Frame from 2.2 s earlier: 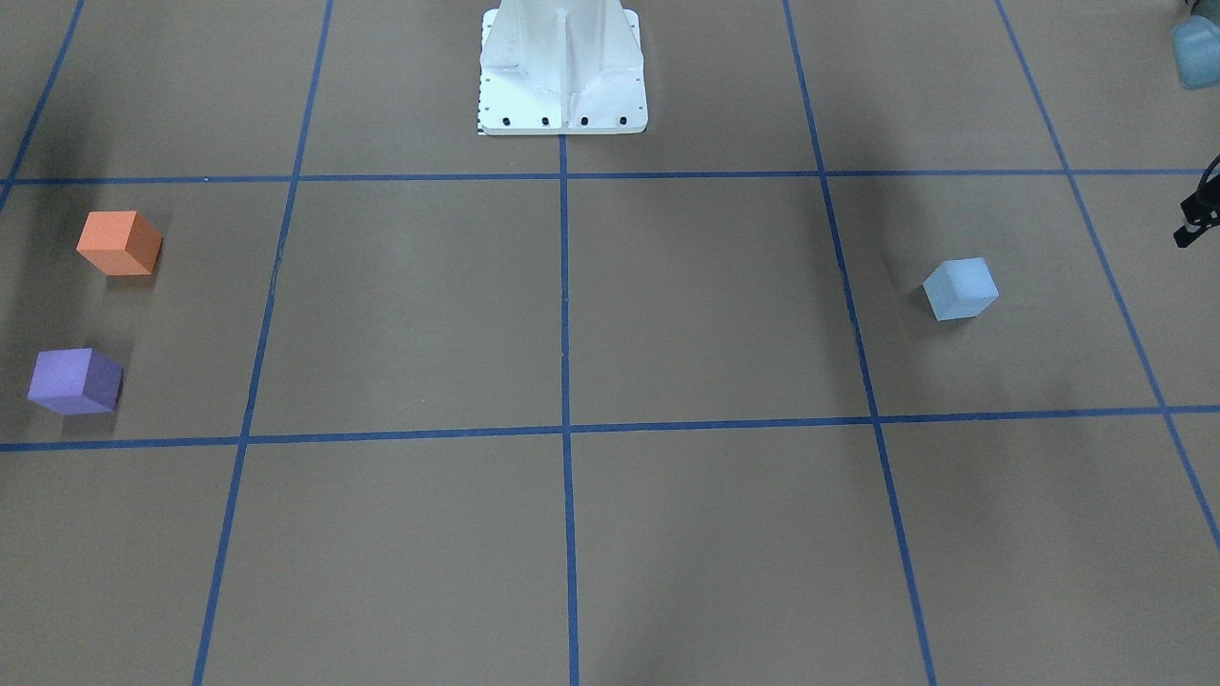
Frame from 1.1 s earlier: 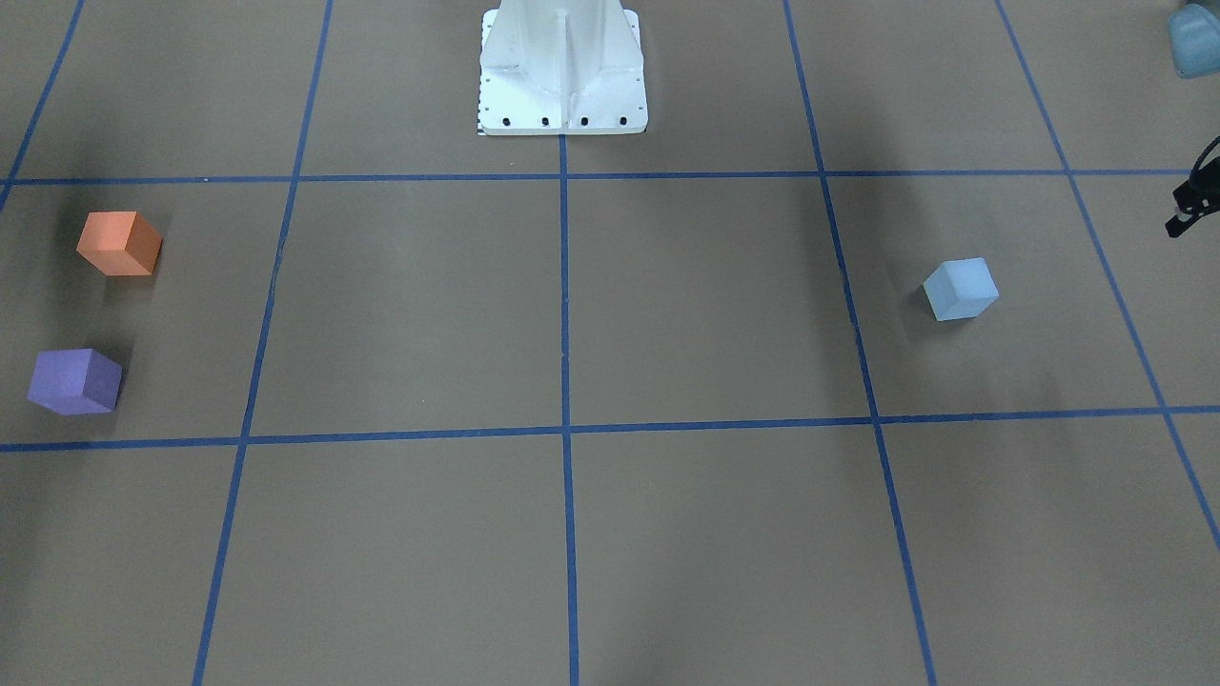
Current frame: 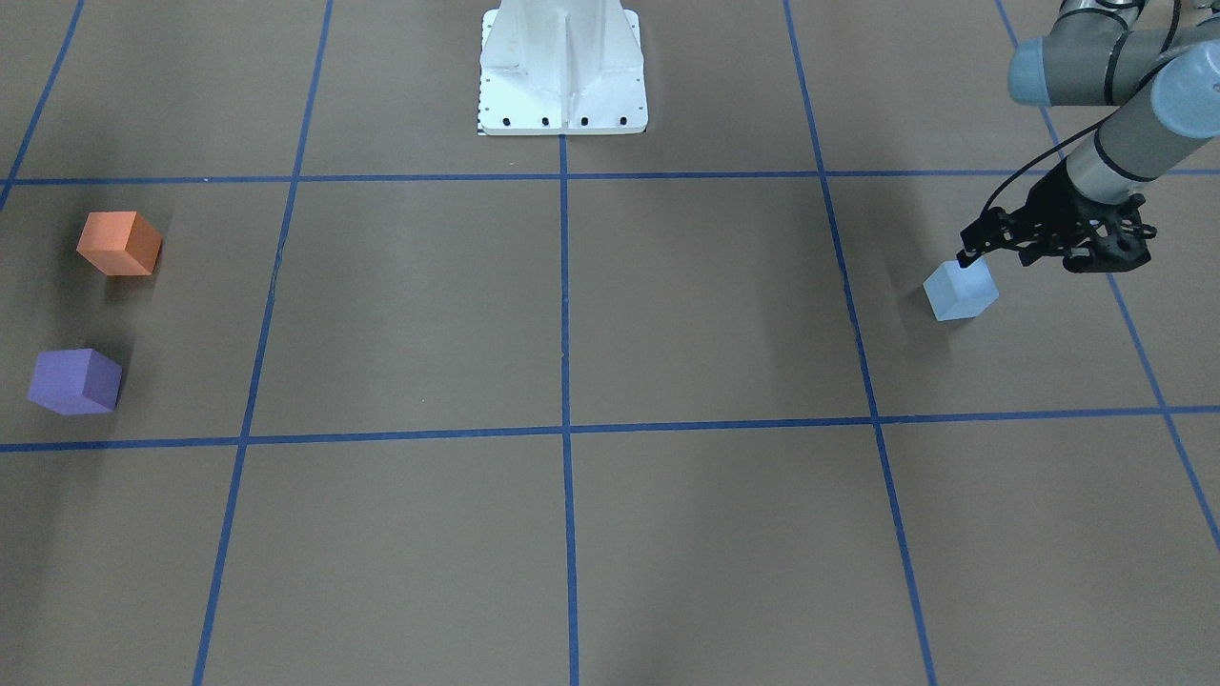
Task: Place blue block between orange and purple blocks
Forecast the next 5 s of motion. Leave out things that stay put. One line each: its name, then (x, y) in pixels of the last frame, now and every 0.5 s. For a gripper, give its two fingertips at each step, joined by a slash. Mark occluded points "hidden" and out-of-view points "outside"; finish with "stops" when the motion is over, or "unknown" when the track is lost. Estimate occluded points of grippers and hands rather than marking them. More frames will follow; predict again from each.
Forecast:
light blue block: (961, 288) (961, 288) (928, 285) (828, 277) (727, 269) (579, 283) (496, 300) (470, 308) stops
robot's left gripper: (1020, 263)/(962, 264) (999, 279)/(942, 283) (985, 288)/(929, 292) (960, 295)/(924, 297) (807, 280)/(767, 282) (599, 275)/(558, 277) (497, 302)/(458, 302) (487, 305)/(447, 304) (496, 289)/(425, 287) (640, 259)/(562, 256) (790, 277)/(711, 274)
robot's right gripper: outside outside outside outside outside outside outside outside (19, 349)/outside (36, 344)/outside (293, 322)/(224, 318)

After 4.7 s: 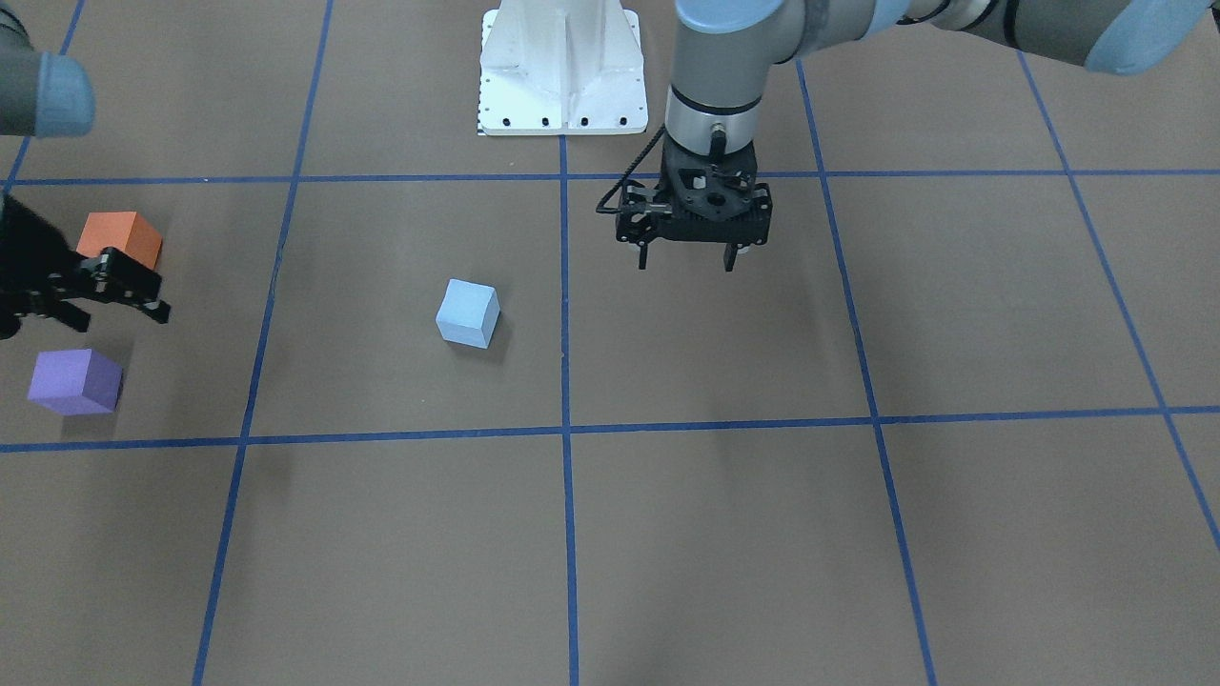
light blue block: (467, 313) (467, 313) (467, 313) (467, 313) (467, 313) (459, 315) (449, 319) (342, 319) (180, 313) (93, 284) (92, 290)
robot's left gripper: (724, 268)/(646, 266) (814, 279)/(734, 276) (820, 279)/(740, 277) (818, 280)/(739, 278) (815, 280)/(736, 278) stops
robot's right gripper: (143, 329)/(65, 337) (413, 307)/(349, 298) (488, 306)/(428, 294) (493, 314)/(435, 298) (498, 327)/(440, 311) (497, 334)/(439, 319) (494, 336)/(454, 326) (380, 339)/(341, 330) (182, 320)/(140, 313) (112, 292)/(70, 287) (101, 294)/(59, 289)

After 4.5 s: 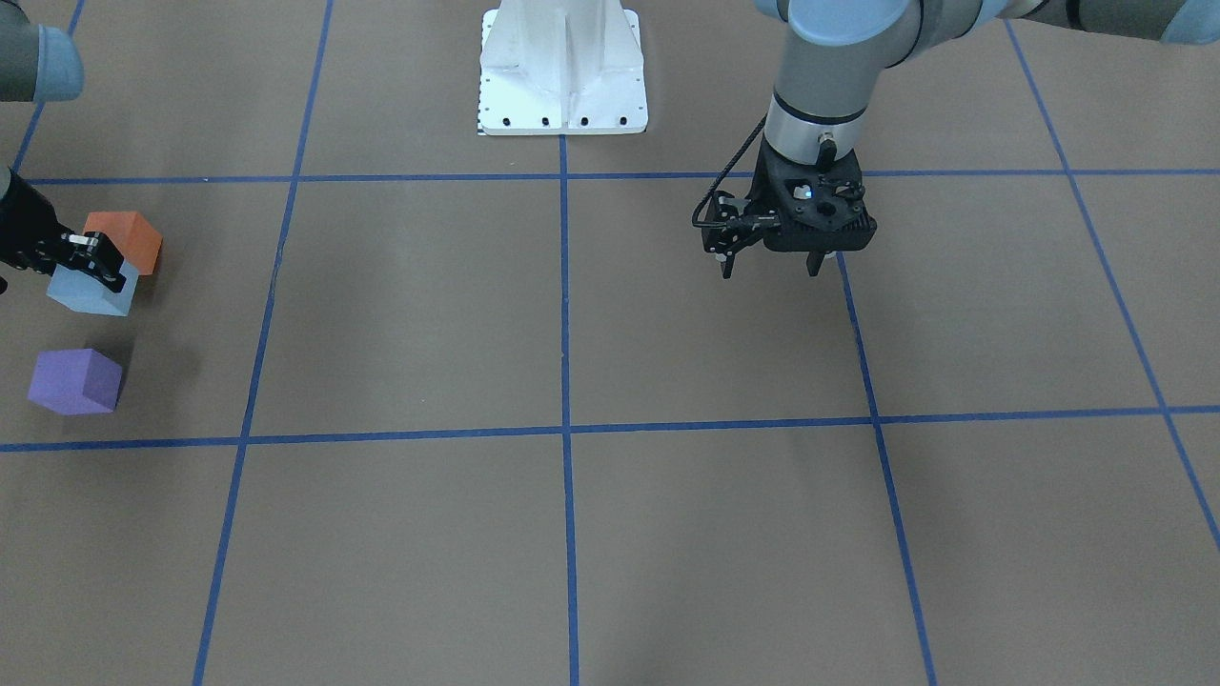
light blue block: (93, 284) (92, 290) (90, 296) (91, 302) (95, 308) (97, 311) stops
robot's left gripper: (808, 274)/(729, 275) (808, 274)/(729, 275) (807, 273)/(729, 275) (806, 273)/(728, 275) (806, 273)/(728, 275) (806, 273)/(728, 275) (806, 273)/(728, 275) (805, 271)/(726, 273) (823, 258)/(742, 254) (995, 254)/(908, 242) (1185, 259)/(1096, 239)
robot's right gripper: (113, 292)/(71, 287) (102, 294)/(59, 289) (105, 305)/(63, 299) (110, 311)/(68, 305) (114, 318)/(72, 312) (115, 320)/(74, 314) (116, 321)/(74, 315) (126, 318)/(56, 310) (80, 316)/(12, 311) outside outside

